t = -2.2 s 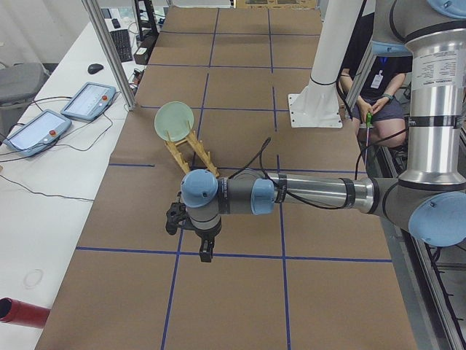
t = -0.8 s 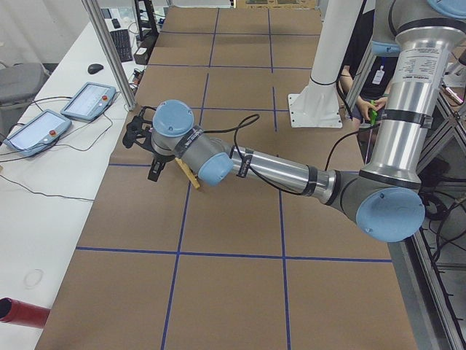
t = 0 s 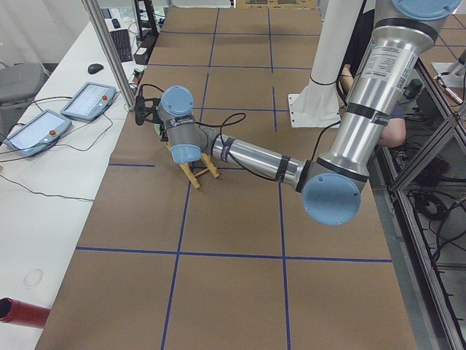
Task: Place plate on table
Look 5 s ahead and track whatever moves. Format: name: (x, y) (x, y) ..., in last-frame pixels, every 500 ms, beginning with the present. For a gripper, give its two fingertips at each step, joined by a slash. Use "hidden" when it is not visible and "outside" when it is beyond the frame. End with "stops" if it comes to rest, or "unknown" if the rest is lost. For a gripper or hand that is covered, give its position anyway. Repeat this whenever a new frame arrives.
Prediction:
pale green plate: (174, 121) (174, 121) (174, 121) (174, 121) (174, 121) (175, 119) (175, 117) (181, 104) (186, 90) (191, 77) (208, 87)
black robot gripper: (162, 141)/(167, 134) (169, 131)/(173, 124) (176, 121)/(178, 114) (176, 120)/(179, 114) (177, 118)/(179, 113) (177, 115)/(179, 111) (177, 112)/(178, 109) (181, 95)/(183, 92) (186, 78)/(187, 75) (191, 60)/(191, 57) (208, 70)/(209, 67)

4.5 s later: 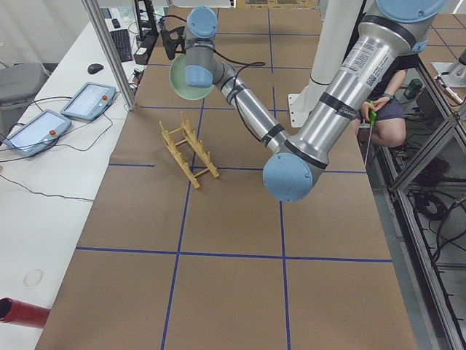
pale green plate: (191, 77) (209, 87) (225, 98) (229, 115) (233, 129) (234, 135) stops
black robot gripper: (191, 60)/(191, 57) (209, 70)/(210, 68) (226, 81)/(227, 79) (233, 101)/(234, 98) (239, 118)/(240, 114) (236, 118)/(240, 113) (214, 121)/(222, 114) (192, 124)/(204, 114) (172, 129)/(188, 118) (182, 179)/(193, 168) (192, 228)/(199, 219)

